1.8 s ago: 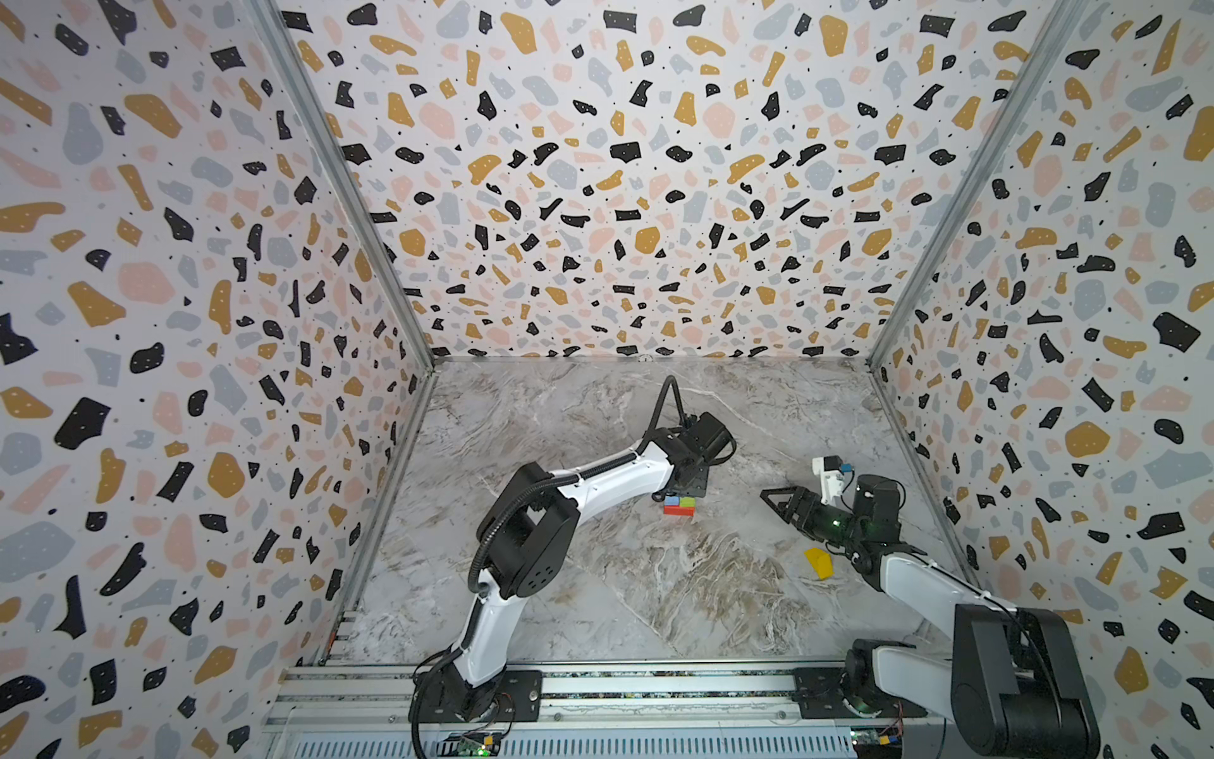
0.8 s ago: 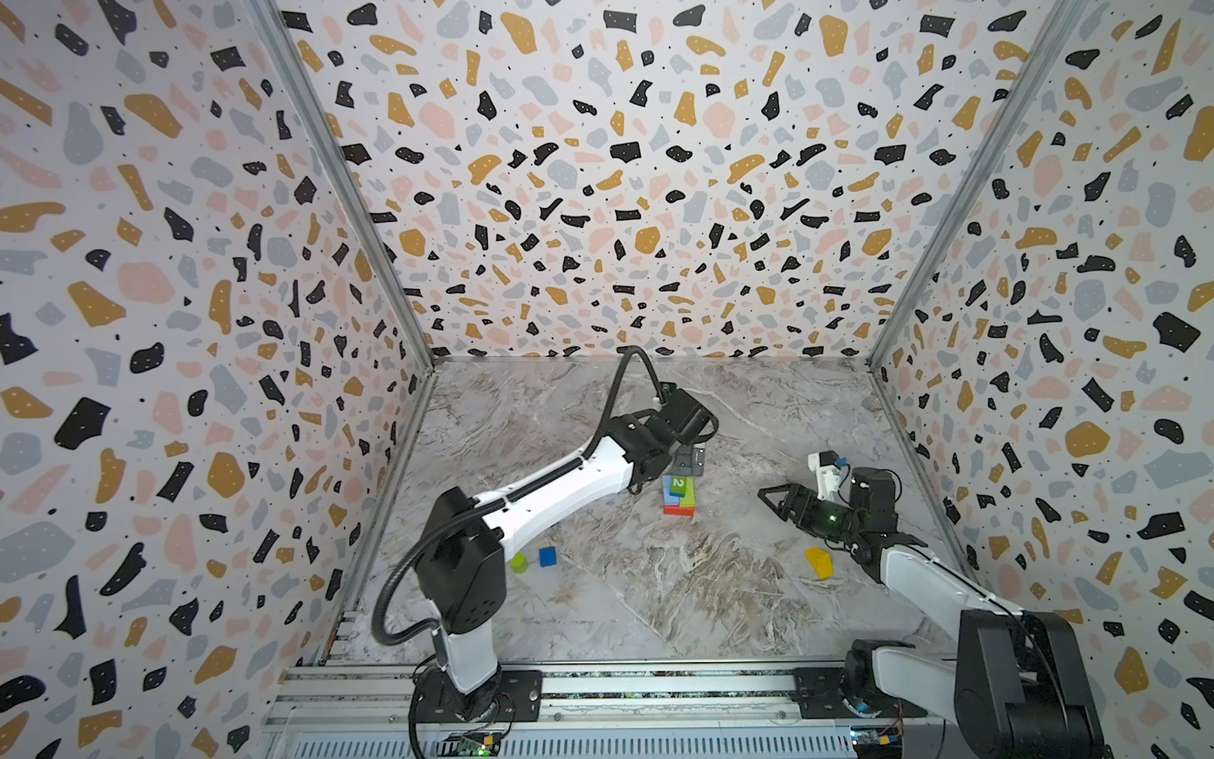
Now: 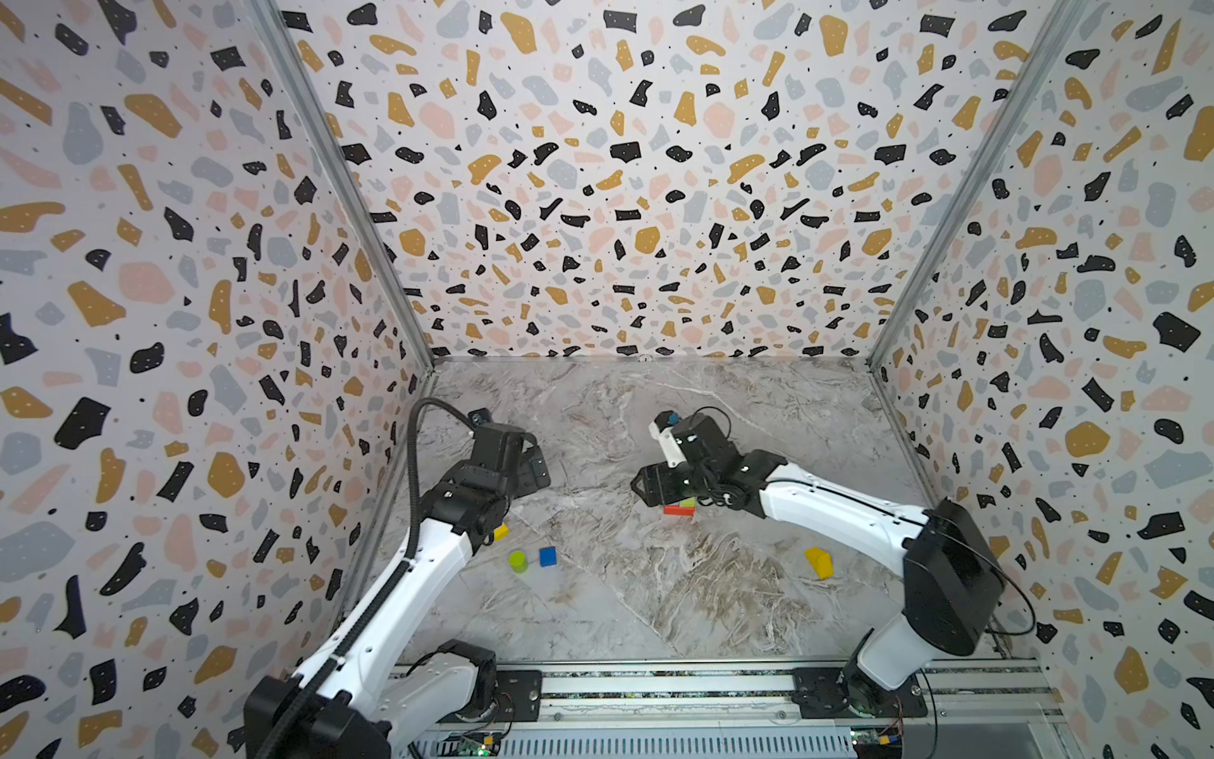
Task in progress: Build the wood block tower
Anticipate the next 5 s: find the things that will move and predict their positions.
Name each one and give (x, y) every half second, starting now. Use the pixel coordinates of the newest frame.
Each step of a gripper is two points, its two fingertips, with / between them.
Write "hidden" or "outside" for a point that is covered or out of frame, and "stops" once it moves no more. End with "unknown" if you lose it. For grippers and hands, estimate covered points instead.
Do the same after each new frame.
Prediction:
robot's left gripper: (487, 474)/(538, 458) (450, 501)/(495, 472) (451, 500)/(496, 470) (450, 498)/(495, 468) (451, 498)/(495, 468) (451, 499)/(495, 468) (452, 499)/(497, 469) (453, 499)/(497, 469) (456, 498)/(500, 469) (479, 494)/(523, 472) (491, 494)/(534, 473)
robot's right gripper: (633, 485)/(662, 478) (558, 520)/(589, 506) (535, 545)/(563, 530) (533, 555)/(559, 540) (534, 560)/(556, 547) (540, 557)/(558, 547) (551, 557)/(565, 549) (553, 559)/(566, 551) (564, 542)/(577, 534) (631, 494)/(645, 490) (672, 487)/(686, 486)

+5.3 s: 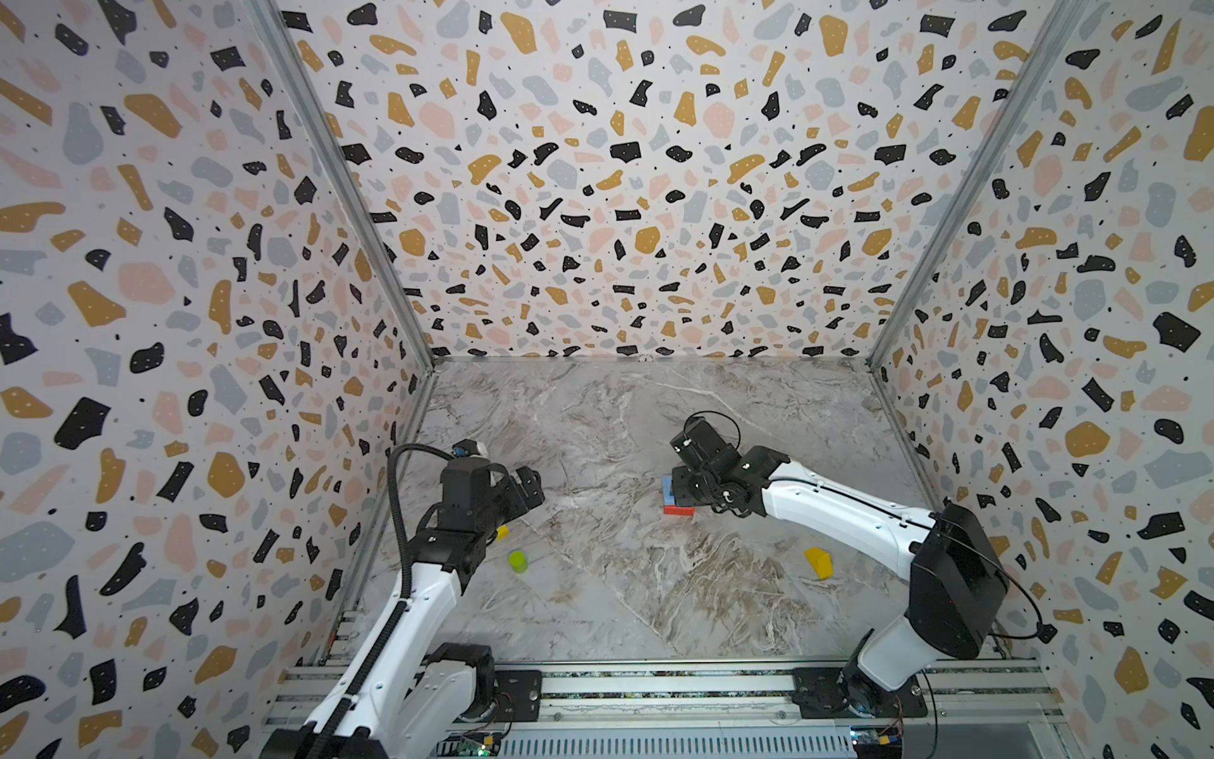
robot's left gripper: (494, 494)/(537, 474) (496, 493)/(538, 473) (497, 493)/(539, 473) (497, 493)/(539, 473) (497, 495)/(539, 475) (496, 495)/(539, 475) (495, 495)/(538, 475) (484, 508)/(527, 486) (475, 514)/(502, 498) (475, 518)/(496, 506) (476, 524)/(500, 510)
robot's right gripper: (677, 486)/(691, 485) (677, 489)/(690, 489) (673, 485)/(687, 485) (673, 484)/(687, 483) (672, 483)/(686, 483) (670, 483)/(687, 483) (669, 480)/(691, 479) (712, 454)/(740, 454) (731, 471)/(754, 472) stops

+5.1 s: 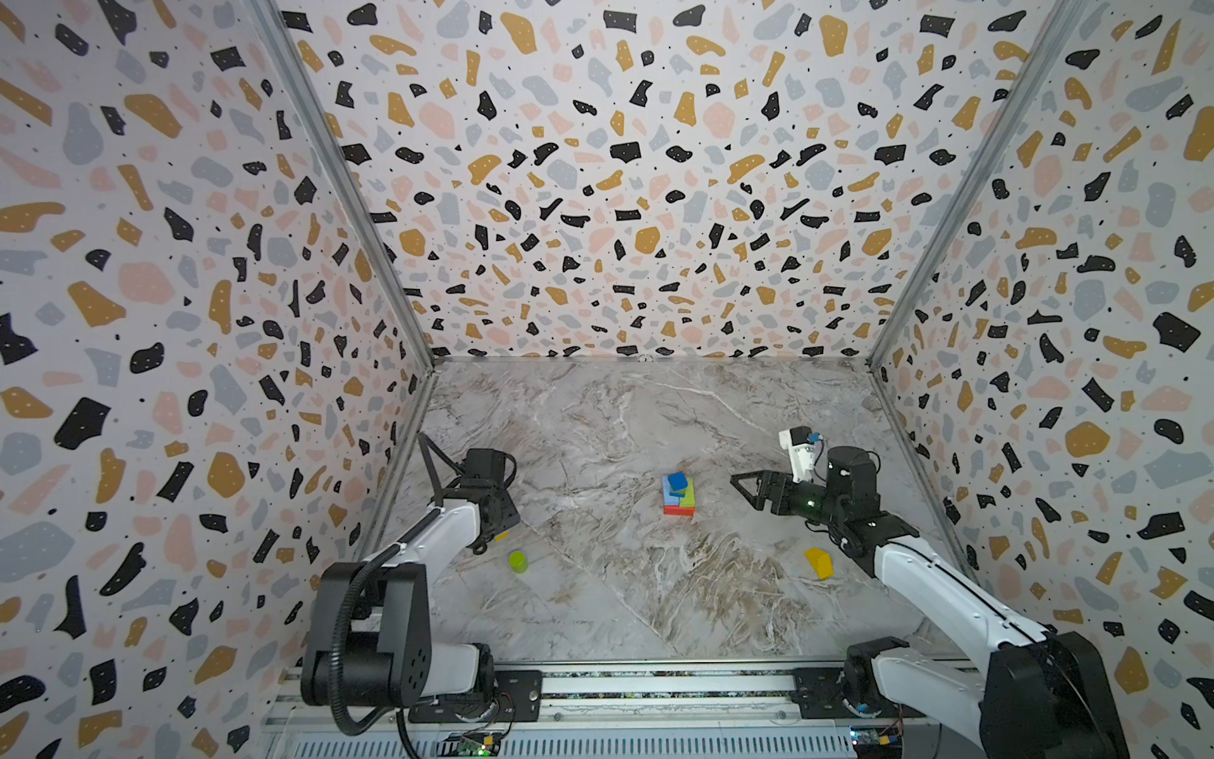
robot's left gripper: (477, 525)/(501, 512) (478, 528)/(500, 517) (484, 527)/(496, 521) (500, 501)/(511, 497) (546, 458)/(558, 456) (594, 446)/(606, 445) (640, 446)/(652, 446) (667, 458)/(679, 459) (670, 464)/(682, 464) (673, 470)/(685, 470) (674, 473)/(686, 474)
robot's right gripper: (733, 479)/(756, 480) (733, 479)/(756, 481) (733, 479)/(756, 481) (734, 480)/(759, 485) (739, 480)/(764, 488) (743, 481)/(768, 492) stops

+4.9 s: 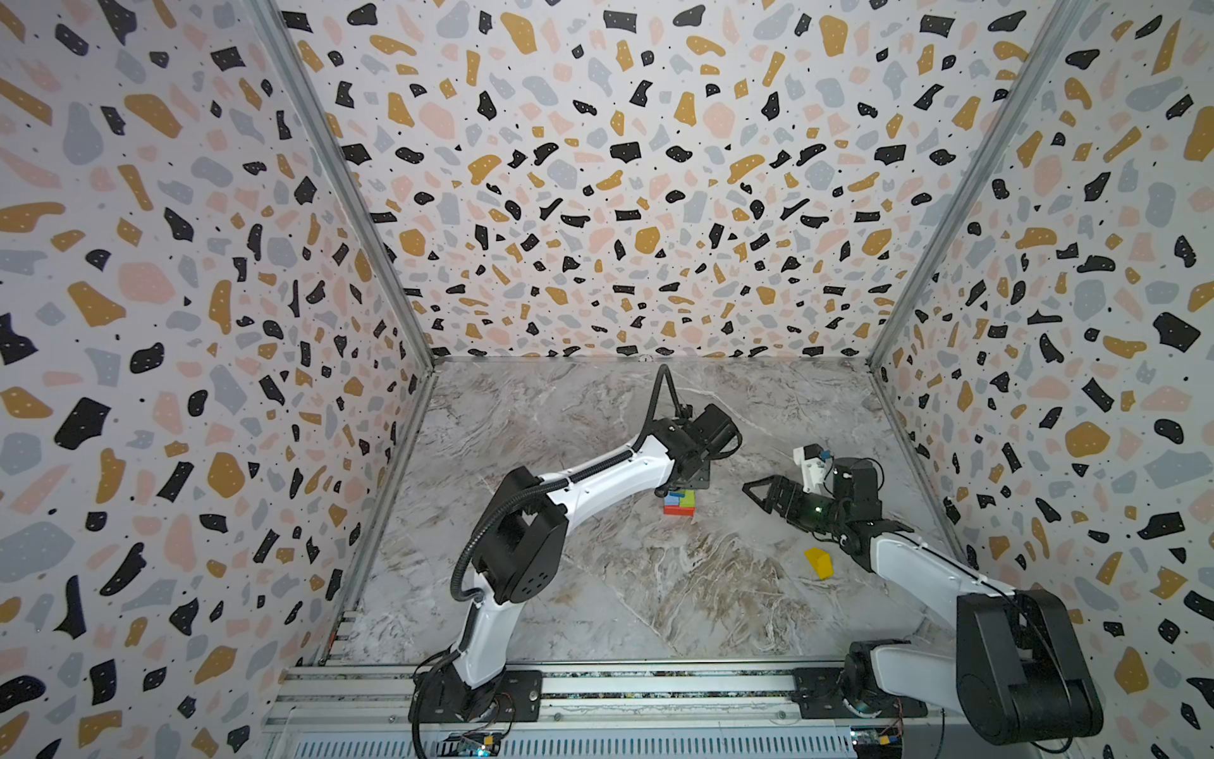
robot's left gripper: (674, 473)/(686, 474) (673, 474)/(687, 474) (668, 474)/(691, 475) (656, 458)/(697, 460) (565, 452)/(616, 446) (483, 467)/(534, 450) (440, 499)/(487, 469) (428, 495)/(473, 462) stops
robot's right gripper: (746, 486)/(770, 500) (746, 486)/(770, 500) (745, 486)/(769, 500) (748, 485)/(774, 496) (752, 479)/(774, 486) (698, 461)/(723, 458) (604, 492)/(630, 482) (548, 534)/(574, 518) (514, 558)/(541, 539) (500, 565)/(527, 545) (503, 559)/(522, 545)

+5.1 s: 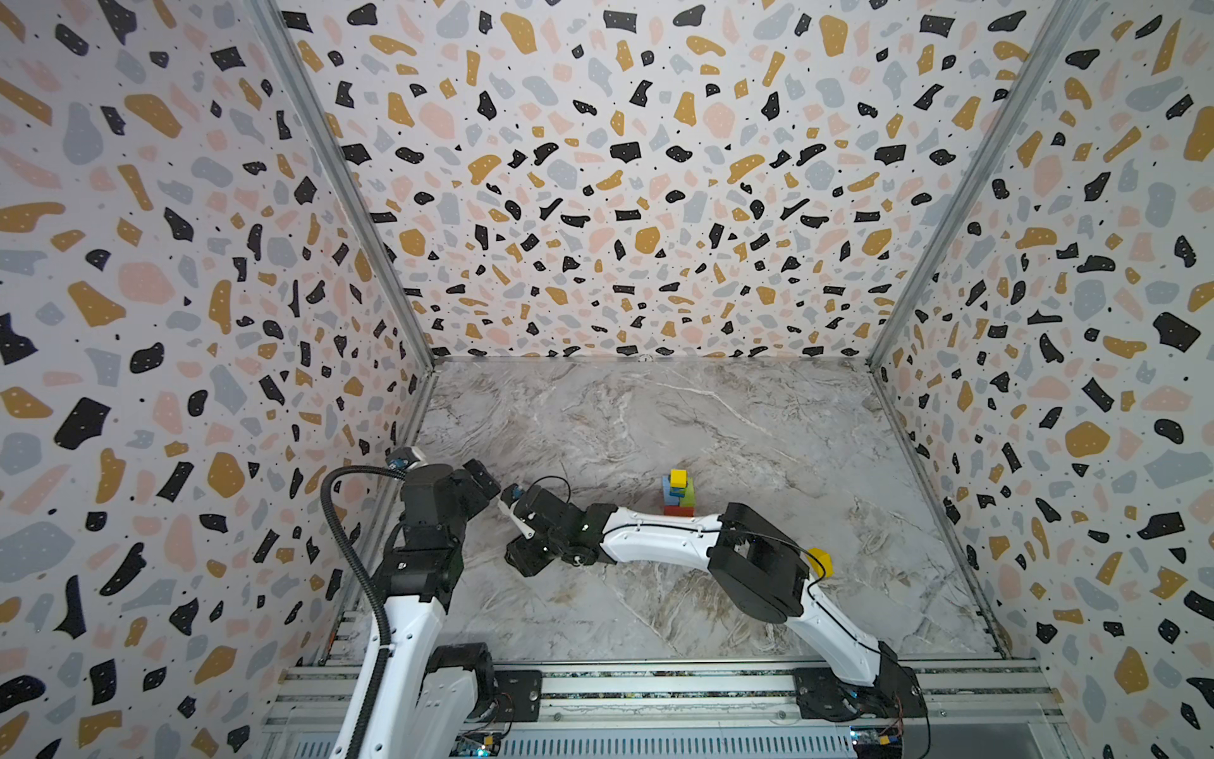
robot's left gripper: (435, 496)/(479, 463) (436, 496)/(480, 464) (436, 496)/(480, 463) (436, 496)/(480, 463) (458, 490)/(501, 464) (510, 486)/(553, 469) (539, 494)/(583, 481) (544, 496)/(587, 485) stops
robot's right gripper: (504, 559)/(523, 546) (509, 563)/(527, 550) (522, 559)/(535, 549) (537, 545)/(549, 536) (575, 504)/(587, 496) (646, 465)/(660, 459) (677, 463)/(690, 458) (676, 469)/(689, 464) (672, 472)/(685, 467) stops

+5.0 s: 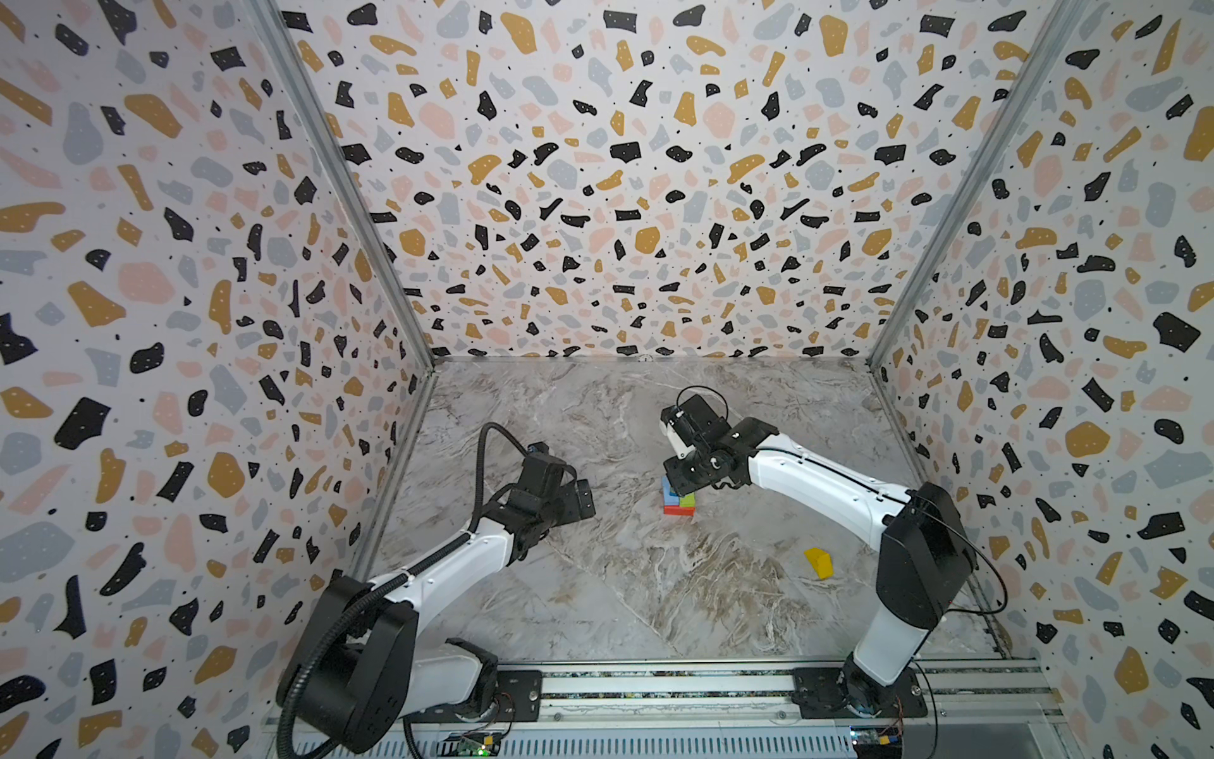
robot's left gripper: (545, 502)/(588, 492) (545, 503)/(588, 492) (545, 503)/(589, 493) (545, 504)/(589, 493) (544, 501)/(588, 491) (549, 497)/(594, 489) (566, 520)/(611, 517) (568, 538)/(612, 537) (574, 538)/(616, 537) (572, 538)/(615, 537) (566, 543)/(609, 542)
robot's right gripper: (669, 480)/(682, 474) (669, 480)/(682, 476) (668, 481)/(684, 475) (666, 481)/(687, 472) (663, 472)/(691, 462) (707, 451)/(734, 446) (754, 499)/(782, 504) (786, 530)/(815, 550) (796, 538)/(826, 562) (790, 535)/(821, 556) (771, 494)/(801, 509)

